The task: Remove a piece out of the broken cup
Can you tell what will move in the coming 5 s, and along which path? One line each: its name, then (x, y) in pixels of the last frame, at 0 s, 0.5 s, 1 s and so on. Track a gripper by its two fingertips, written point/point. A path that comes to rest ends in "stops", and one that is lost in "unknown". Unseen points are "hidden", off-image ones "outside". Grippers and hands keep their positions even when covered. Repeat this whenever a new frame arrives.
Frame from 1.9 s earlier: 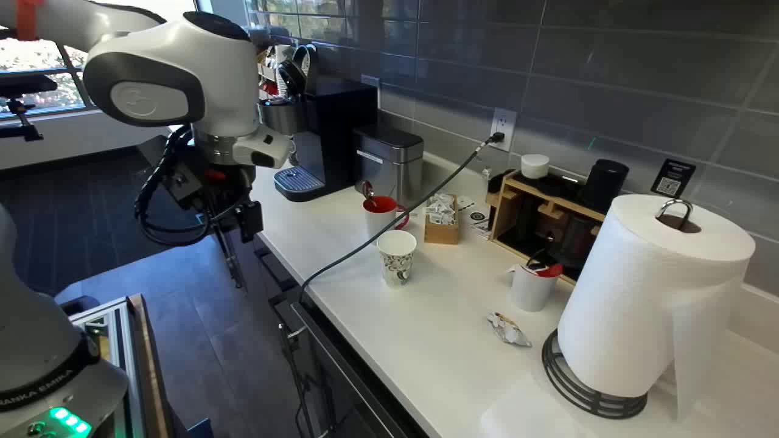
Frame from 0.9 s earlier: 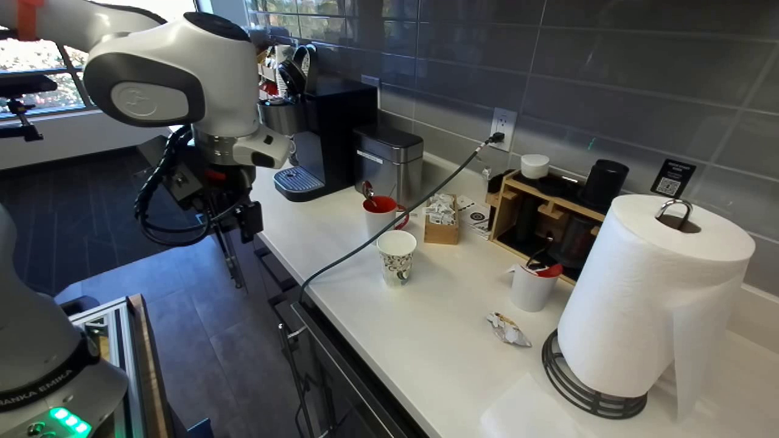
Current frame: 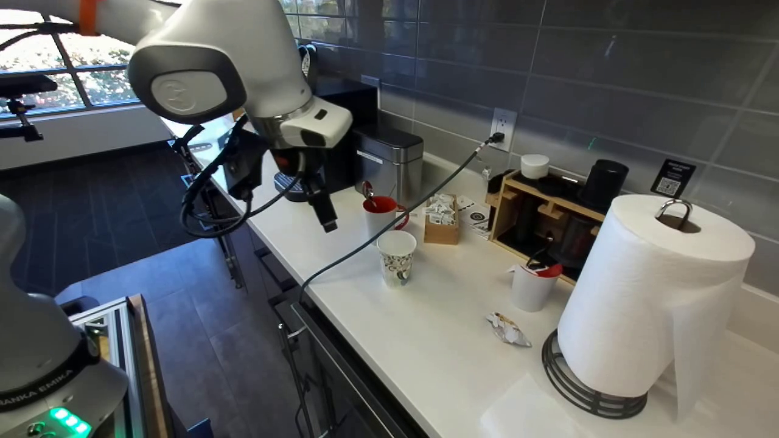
gripper: (332, 229)/(317, 200) (392, 226)/(386, 198) (392, 235)/(393, 207) (444, 253)/(454, 224) (491, 267)/(490, 238) (501, 270)/(498, 240) (517, 279)/(512, 249) (552, 290)/(537, 260) (552, 288)/(544, 274) (538, 283)/(533, 274) (536, 279)/(535, 277)

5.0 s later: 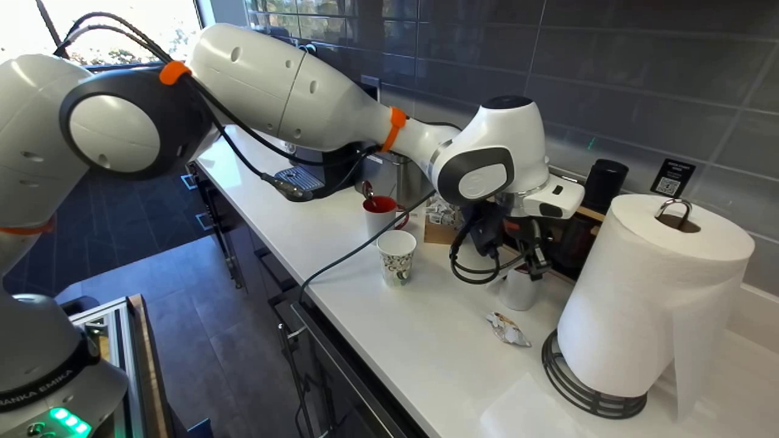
red and white cup shard: (511, 280) (504, 286) (499, 287) stops
gripper: (536, 279)/(535, 277) (537, 279)/(535, 277) (534, 289)/(523, 282) (548, 291)/(517, 269) (546, 279)/(519, 248) (505, 278)/(489, 243) (482, 274)/(470, 238) (488, 274)/(468, 239) (478, 296)/(458, 258) (482, 294)/(461, 261) (486, 302)/(466, 271)

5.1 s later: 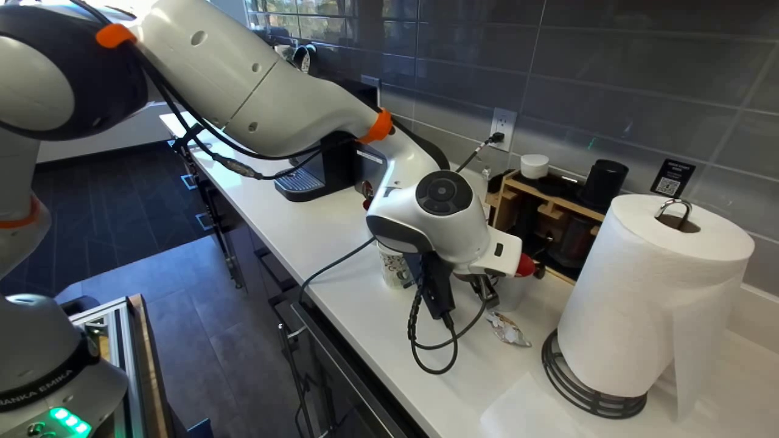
red and white cup shard: (495, 283) (494, 283) (494, 281) (492, 275) (488, 265) (475, 257) (452, 268) (448, 296) (446, 311) (444, 322) (443, 328)
gripper: (487, 300)/(470, 273) (489, 286)/(481, 274) (490, 283)/(483, 271) (493, 276)/(485, 265) (486, 256)/(477, 245) (464, 253)/(455, 241) (435, 267)/(426, 255) (436, 296)/(426, 284) (442, 322)/(429, 313) (440, 328)/(427, 321) (444, 317)/(421, 306)

